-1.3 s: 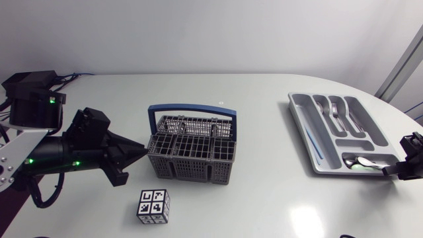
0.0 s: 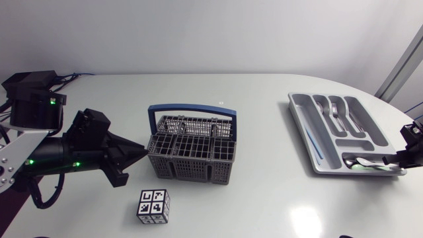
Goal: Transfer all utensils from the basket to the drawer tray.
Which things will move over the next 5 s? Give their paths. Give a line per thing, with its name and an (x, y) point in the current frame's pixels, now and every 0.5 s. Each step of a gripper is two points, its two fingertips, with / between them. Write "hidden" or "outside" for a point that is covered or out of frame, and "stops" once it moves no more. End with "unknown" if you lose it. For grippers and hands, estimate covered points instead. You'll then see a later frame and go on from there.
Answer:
gray cutlery basket with blue handle: (192, 146) (192, 146) (192, 146) (192, 146) (193, 146) (201, 145) (203, 142) stops
robot's left gripper: (145, 148)/(149, 153) (145, 149)/(149, 154) (145, 149)/(149, 154) (137, 145)/(141, 149) (143, 147)/(146, 150) (156, 148)/(160, 152) (158, 142)/(162, 146) (159, 141)/(162, 144) (142, 129)/(147, 133) (108, 111)/(131, 128) (69, 111)/(103, 128)
robot's right gripper: (399, 168)/(399, 168) (398, 169)/(398, 169) (394, 168)/(394, 168) (366, 139)/(366, 139) (299, 132)/(300, 131) (262, 151)/(262, 151) (248, 145)/(248, 145) (248, 144)/(248, 144) (262, 144)/(264, 143) (292, 137)/(315, 127) (327, 137)/(363, 126)

